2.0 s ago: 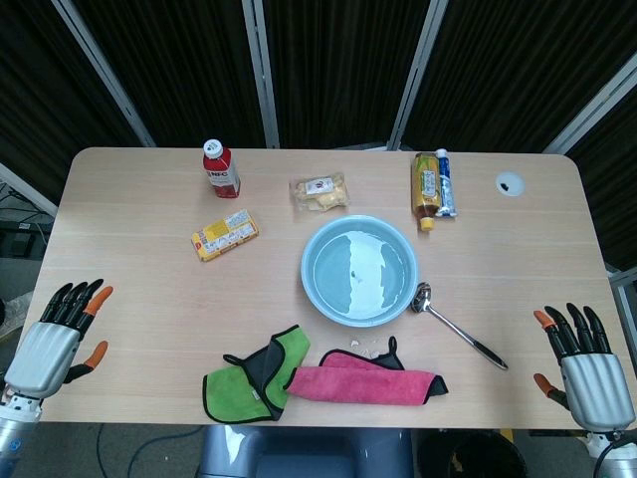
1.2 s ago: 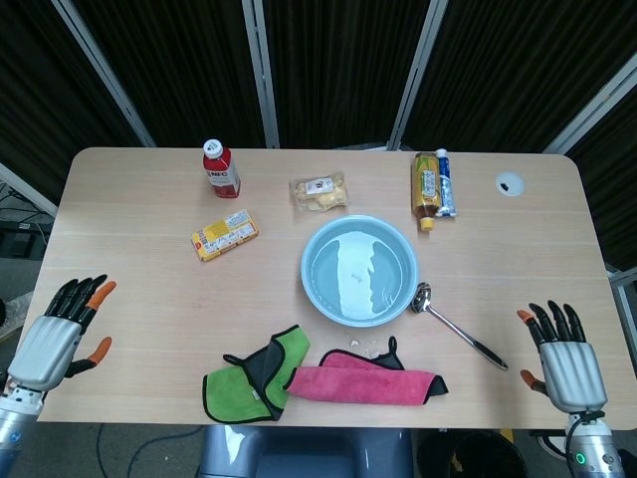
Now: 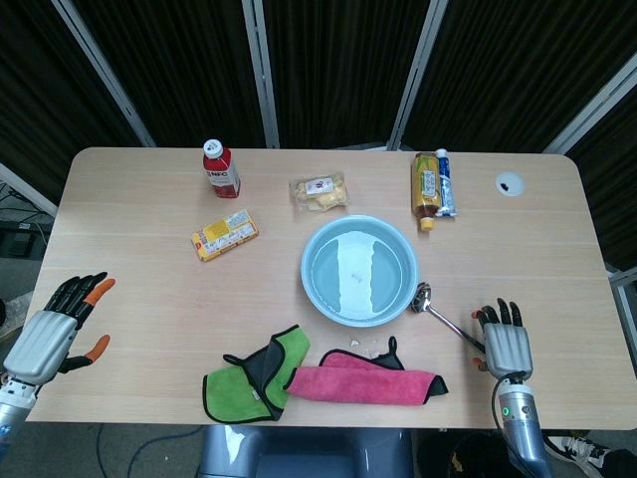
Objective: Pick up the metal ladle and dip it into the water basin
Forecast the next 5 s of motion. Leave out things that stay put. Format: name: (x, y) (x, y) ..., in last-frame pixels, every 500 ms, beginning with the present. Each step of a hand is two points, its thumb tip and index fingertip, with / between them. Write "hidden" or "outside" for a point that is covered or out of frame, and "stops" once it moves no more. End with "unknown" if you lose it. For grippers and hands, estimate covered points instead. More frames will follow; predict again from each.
left robot hand: (108, 337)/(113, 280) (108, 335)/(112, 278) (111, 336)/(118, 279) (114, 337)/(122, 282) (111, 335)/(118, 279) (113, 336)/(121, 281) (114, 335)/(122, 281) (114, 335)/(122, 280) (117, 337)/(125, 282) stops
right robot hand: (475, 360)/(473, 316) (471, 353)/(470, 310) (474, 350)/(479, 308) (471, 358)/(477, 317) (468, 358)/(476, 317) (470, 356)/(479, 315) (473, 351)/(481, 310) (476, 346)/(483, 305) (476, 345)/(480, 304) (470, 355)/(472, 317) (474, 345)/(476, 312)

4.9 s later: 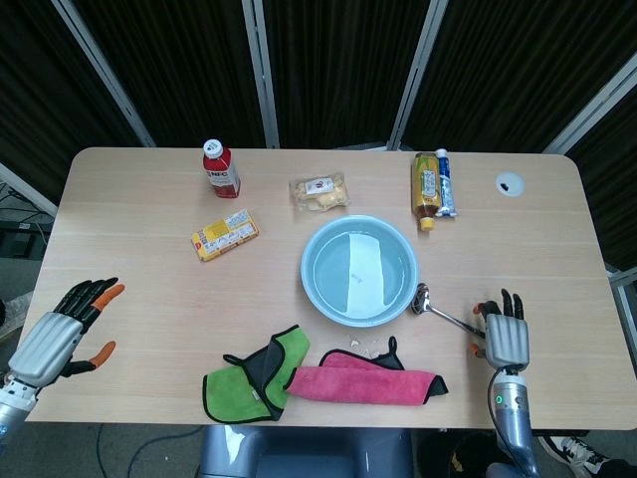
metal ladle with black handle: (460, 321) (460, 321) (460, 320) (461, 320) (463, 321) (466, 325) (471, 324) (481, 320) (503, 311) (533, 304) (565, 303)
left robot hand: (113, 343)/(123, 286) (118, 345)/(129, 289) (117, 344)/(128, 288) (116, 343)/(127, 287) (114, 342)/(125, 287) (111, 342)/(123, 288) (111, 342)/(123, 288) (112, 343)/(125, 290) (115, 344)/(128, 292) (117, 345)/(131, 293) (119, 347)/(134, 295)
right robot hand: (473, 347)/(475, 312) (478, 341)/(481, 316) (477, 338)/(479, 320) (479, 336)/(479, 323) (483, 335)/(482, 324) (487, 336)/(486, 327) (498, 336)/(496, 327) (514, 333)/(512, 324) (530, 329)/(530, 319) (551, 325)/(550, 314) (580, 325)/(579, 314)

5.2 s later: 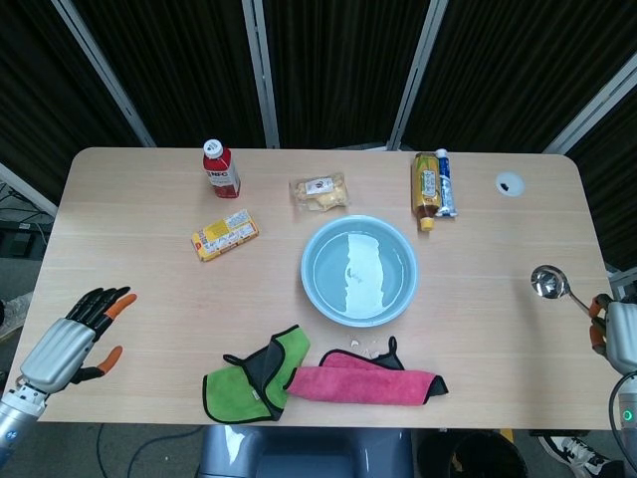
metal ladle with black handle: (578, 304) (567, 313) (527, 316) (483, 309) (453, 284) (429, 286) (409, 290) (397, 279) (395, 280) (403, 291) (409, 297)
left robot hand: (120, 348)/(135, 296) (124, 348)/(139, 297) (126, 345)/(140, 294) (127, 342)/(141, 291) (132, 342)/(147, 291) (134, 344)/(149, 293) (130, 344)/(145, 292) stops
right robot hand: (593, 327)/(592, 315) (586, 332)/(583, 319) (548, 329)/(544, 318) (515, 317)/(511, 306) (488, 292)/(484, 282) (461, 296)/(457, 286) (436, 301)/(433, 291) (421, 291)/(418, 280) (418, 291)/(415, 281) (424, 303)/(421, 293) (434, 314)/(431, 304)

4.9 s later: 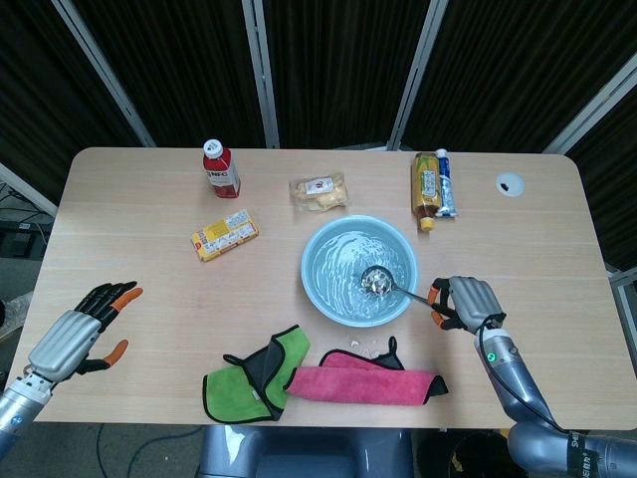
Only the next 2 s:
metal ladle with black handle: (408, 295) (415, 306) (418, 307) (414, 305) (408, 299)
robot's right hand: (439, 306) (443, 314) (446, 321) (437, 310) (429, 298)

